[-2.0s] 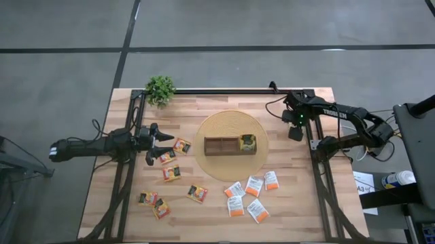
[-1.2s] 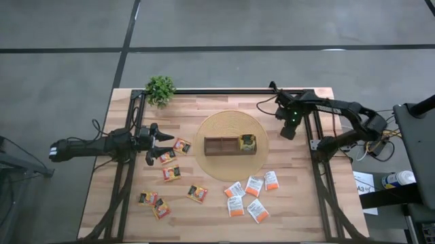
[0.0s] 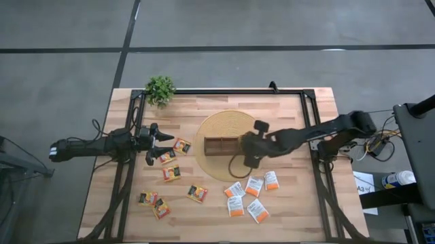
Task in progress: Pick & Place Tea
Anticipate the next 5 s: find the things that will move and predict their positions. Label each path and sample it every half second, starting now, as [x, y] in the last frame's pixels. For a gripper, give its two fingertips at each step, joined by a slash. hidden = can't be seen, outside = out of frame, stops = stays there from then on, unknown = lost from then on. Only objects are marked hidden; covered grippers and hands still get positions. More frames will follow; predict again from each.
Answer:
robot's right gripper: [246, 142]/[246, 142] [243, 146]/[243, 146] [247, 141]/[247, 141] [248, 144]/[249, 140] [247, 146]/[249, 135] [249, 147]/[252, 136] [252, 144]/[254, 133] [251, 144]/[254, 134] [252, 138]/[255, 129] [253, 143]/[256, 134] [252, 144]/[255, 135]

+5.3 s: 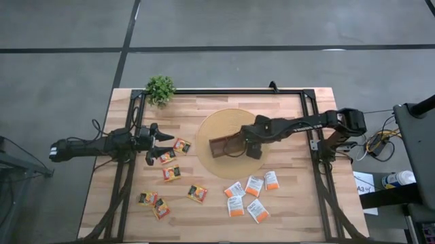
robot's right gripper: [250, 143]/[252, 133] [252, 136]/[253, 126] [251, 132]/[251, 124] [250, 139]/[249, 131] [249, 137]/[249, 135] [248, 139]/[248, 138] [248, 146]/[248, 138] [249, 147]/[248, 136] [250, 146]/[250, 136] [251, 145]/[251, 139] [252, 142]/[252, 141]

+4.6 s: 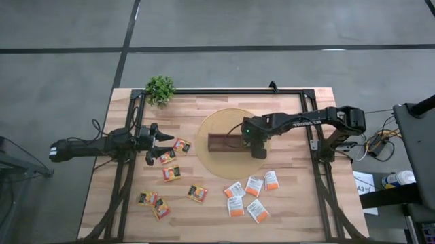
robot's right gripper: [252, 144]/[252, 140] [251, 142]/[251, 141] [250, 148]/[251, 138] [250, 148]/[251, 135] [252, 143]/[257, 133] [253, 140]/[260, 133] [251, 142]/[259, 135] [250, 141]/[257, 134] [249, 142]/[255, 135] [249, 135]/[255, 128] [254, 152]/[257, 142]

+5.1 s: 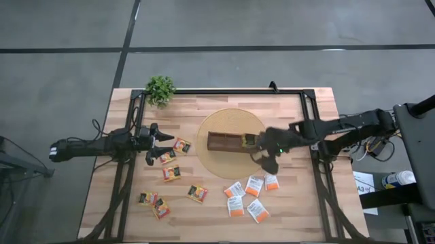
white and orange tea packet: [271, 180] [271, 180] [271, 180] [270, 183] [268, 187] [268, 187] [268, 187] [268, 187] [268, 187] hidden [240, 137]
white and orange tea packet: [254, 186] [254, 186] [254, 186] [254, 186] [254, 186] [254, 187] [254, 187] [254, 187] [253, 187] [242, 182] [235, 180]
robot's right gripper: [255, 160]/[257, 150] [271, 177]/[270, 168] [269, 181]/[267, 172] [268, 180]/[267, 174] [259, 173]/[259, 173] [261, 178]/[261, 173] [267, 182]/[266, 174] [271, 185]/[270, 179] [270, 185]/[269, 184] [266, 177]/[266, 177] [249, 143]/[249, 143]

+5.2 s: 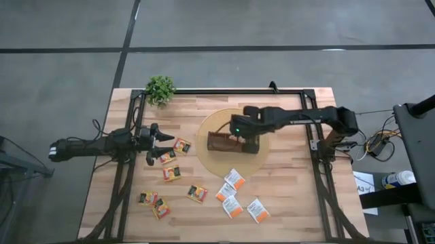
white and orange tea packet: [240, 137] [232, 136] [230, 136] [230, 137] stops
robot's right gripper: [244, 133]/[244, 133] [236, 127]/[236, 127] [235, 129]/[235, 129] [237, 130]/[237, 130] [235, 132]/[235, 132] [235, 133]/[235, 130] [234, 133]/[235, 124] [241, 170]/[239, 162] [243, 201]/[238, 192] [248, 212]/[243, 204] [252, 215]/[247, 207]

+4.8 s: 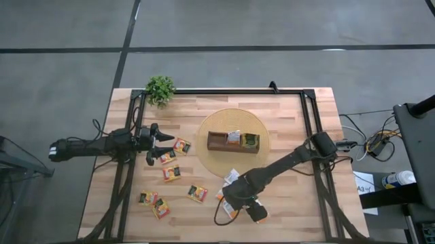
white and orange tea packet: [258, 211] [257, 210] [257, 210] [255, 207] [249, 184] [242, 160] [235, 138] [230, 135] [231, 137] [232, 138] hidden
robot's right gripper: [249, 214]/[244, 206] [253, 215]/[248, 207] [253, 213]/[250, 209] [251, 209]/[251, 209] [252, 189]/[252, 189] [245, 161]/[245, 161] [237, 134]/[237, 134] [231, 129]/[231, 129] [228, 135]/[228, 135] [230, 138]/[231, 133] [232, 163]/[227, 157]

